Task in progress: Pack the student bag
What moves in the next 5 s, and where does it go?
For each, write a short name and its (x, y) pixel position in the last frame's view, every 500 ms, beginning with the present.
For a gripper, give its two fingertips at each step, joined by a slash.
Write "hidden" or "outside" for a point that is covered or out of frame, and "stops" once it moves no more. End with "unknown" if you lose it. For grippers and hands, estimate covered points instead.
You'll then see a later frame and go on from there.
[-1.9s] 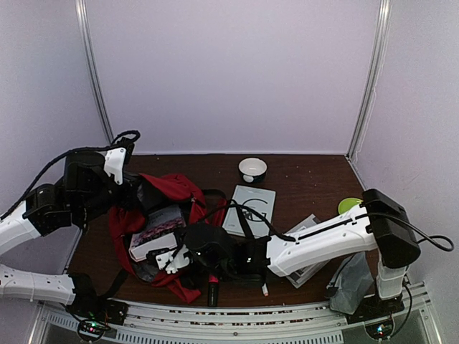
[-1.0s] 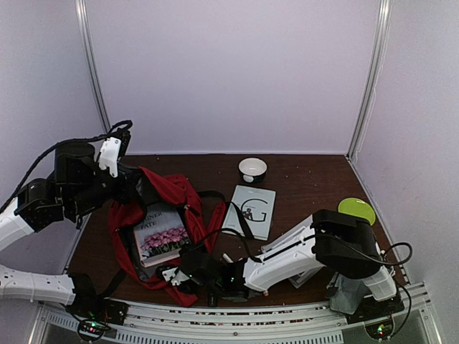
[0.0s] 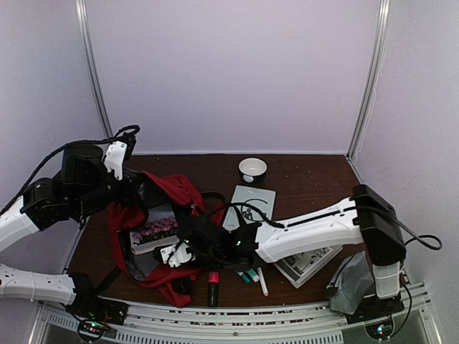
grey ianra magazine: (303, 250) (303, 250) (303, 250) (303, 250) (303, 250) (302, 251) (301, 246) (299, 228) (294, 224) (290, 220) (277, 198)
robot's left gripper: (143, 175)/(143, 175) (150, 178)/(150, 178) (161, 204)/(172, 212) (213, 166)/(233, 178) (270, 203)/(285, 214) (267, 213)/(282, 225) (266, 210)/(281, 222) (270, 199)/(287, 212) (287, 195)/(298, 207) (293, 207)/(298, 211) (278, 191)/(280, 193)
robot's right gripper: (186, 246)/(182, 228) (250, 245)/(248, 225) (315, 216)/(320, 205) (332, 236)/(337, 225) (344, 240)/(347, 233) (340, 243)/(342, 242) (341, 243)/(341, 243) (341, 218)/(341, 218) (337, 210)/(337, 210) (334, 208)/(334, 207) (337, 182)/(341, 170)

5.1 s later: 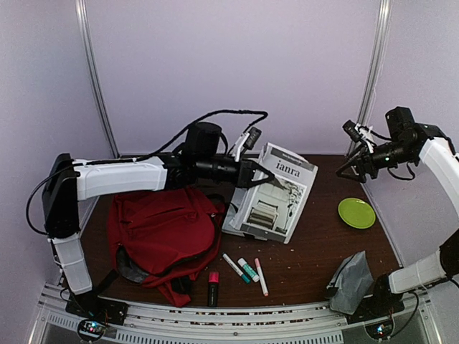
grey ianra magazine: (275, 193) (256, 140) (257, 134) (257, 135) (258, 145) (269, 184) (278, 204) (277, 214) (248, 223) (217, 232) (189, 240)
robot's left gripper: (271, 176)/(273, 177) (242, 123)/(244, 122) (240, 117)/(241, 115) (239, 118)/(240, 117) (216, 140)/(227, 137) (184, 213)/(204, 236) (183, 242)/(200, 272) (173, 233)/(184, 247) (161, 210)/(162, 210) (164, 178)/(164, 179) (162, 173)/(162, 173)
robot's right gripper: (336, 174)/(342, 163) (298, 152)/(302, 148) (281, 142)/(282, 144) (275, 155)/(274, 157) (276, 158)/(275, 160) (292, 197)/(293, 196) (303, 214)/(305, 212) (302, 222)/(303, 220) (279, 243)/(279, 241) (253, 261)/(254, 262) (204, 240)/(209, 246)

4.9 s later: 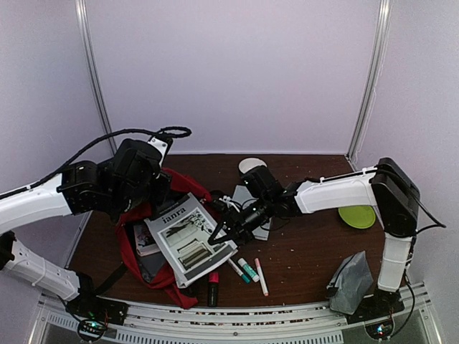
grey ianra magazine: (191, 239) (180, 243) (170, 247) (169, 247) (169, 248) (169, 249) (169, 250) (169, 251) (163, 232) (162, 222) (162, 224)
robot's left gripper: (163, 173)/(163, 174) (157, 167)/(157, 167) (156, 169)/(156, 169) (159, 175)/(159, 175) (158, 175)/(158, 176) (165, 179)/(165, 179) (168, 182)/(168, 182) (167, 183)/(168, 183) (168, 184)/(169, 184) (164, 181)/(164, 181) (161, 191)/(161, 191)
robot's right gripper: (210, 243)/(214, 248) (196, 262)/(201, 268) (184, 249)/(190, 255) (178, 239)/(190, 253) (210, 224)/(226, 234) (211, 265)/(211, 265) (196, 284)/(196, 284) (188, 281)/(188, 281) (174, 250)/(174, 250) (165, 238)/(165, 238) (196, 262)/(196, 254)

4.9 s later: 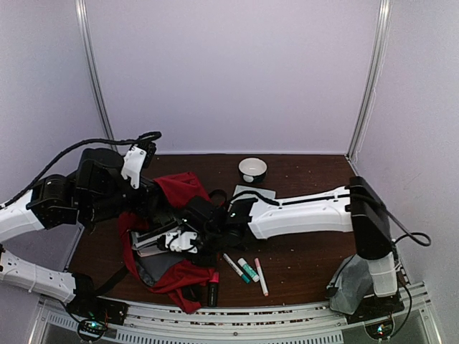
pale book with large G on cover: (250, 212) (250, 212) (250, 212) (250, 212) (250, 212) (250, 212) (250, 213) (254, 214) (258, 210) (260, 207) (260, 206)
robot's left gripper: (160, 186)/(161, 186) (166, 234)/(175, 242) (180, 178)/(201, 194) (218, 159)/(243, 164) (229, 188)/(249, 189) (229, 189)/(249, 189) (233, 201)/(246, 201) (237, 205)/(248, 205) (244, 194)/(255, 192) (249, 196)/(261, 191) (253, 202)/(258, 200)
robot's right gripper: (188, 258)/(188, 253) (248, 239)/(250, 227) (287, 187)/(295, 183) (285, 202)/(295, 204) (281, 212)/(291, 216) (279, 212)/(289, 217) (269, 214)/(278, 219) (268, 213)/(276, 219) (270, 215)/(277, 219) stops

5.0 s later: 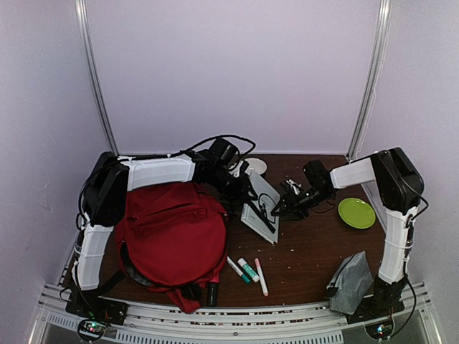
pale book with large G on cover: (260, 206) (267, 195) (271, 180) (270, 171) (272, 169) (275, 171) (286, 162) (298, 160) (298, 178) stops
robot's left gripper: (253, 202)/(258, 200) (260, 189)/(264, 188) (262, 172)/(265, 170) (257, 171)/(259, 169) (258, 170)/(260, 168) (253, 175)/(258, 170) (229, 148)/(244, 147) (211, 229)/(220, 249) (197, 278)/(202, 299) (185, 275)/(190, 291) (180, 276)/(182, 283)
robot's right gripper: (271, 214)/(278, 218) (286, 186)/(294, 188) (300, 176)/(309, 177) (290, 182)/(295, 190) (286, 177)/(286, 184) (287, 175)/(286, 178) (299, 161)/(300, 163) (312, 167)/(314, 167) (312, 184)/(314, 183) stops

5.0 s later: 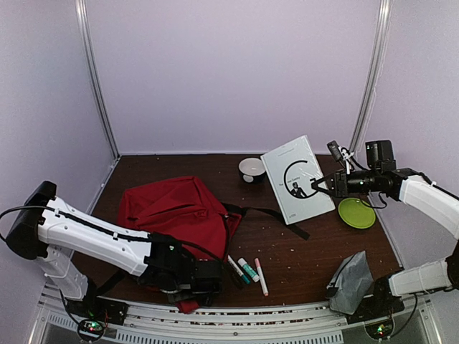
pale book with large G on cover: (298, 180) (281, 192) (278, 199) (254, 235) (211, 264) (183, 256) (173, 251) (171, 244) (169, 237) (171, 233) (164, 222)
robot's left gripper: (180, 276)/(182, 282) (183, 261)/(183, 261) (189, 258)/(189, 258) (172, 205)/(172, 205) (162, 179)/(162, 179) (160, 171)/(160, 171) (154, 170)/(154, 170) (157, 174)/(157, 174) (159, 178)/(159, 178) (156, 177)/(157, 177) (167, 180)/(168, 180)
robot's right gripper: (312, 185)/(313, 184) (298, 195)/(299, 193) (296, 201)/(296, 199) (275, 229)/(274, 227) (225, 258)/(227, 259) (190, 257)/(193, 261) (187, 242)/(189, 247) (179, 227)/(181, 232) (180, 225)/(187, 235) (190, 226)/(194, 230) (179, 213)/(184, 220)

